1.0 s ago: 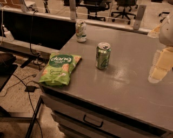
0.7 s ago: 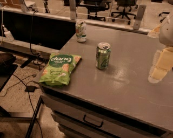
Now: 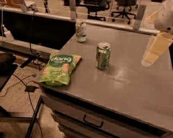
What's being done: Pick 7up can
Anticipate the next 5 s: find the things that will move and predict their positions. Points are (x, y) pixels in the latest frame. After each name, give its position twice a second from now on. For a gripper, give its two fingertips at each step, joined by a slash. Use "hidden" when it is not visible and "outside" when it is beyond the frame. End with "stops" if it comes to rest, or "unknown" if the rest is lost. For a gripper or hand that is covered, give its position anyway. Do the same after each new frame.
robot gripper with yellow fingers: (145, 64)/(145, 21) (130, 45)/(134, 11) (111, 28)/(119, 2) (108, 27)/(116, 2) (103, 26)/(111, 3) (89, 30)/(98, 11) (82, 32)/(91, 15) (80, 34)/(87, 19) (77, 36)/(83, 22) (76, 32)/(81, 22) (75, 29)/(79, 21)

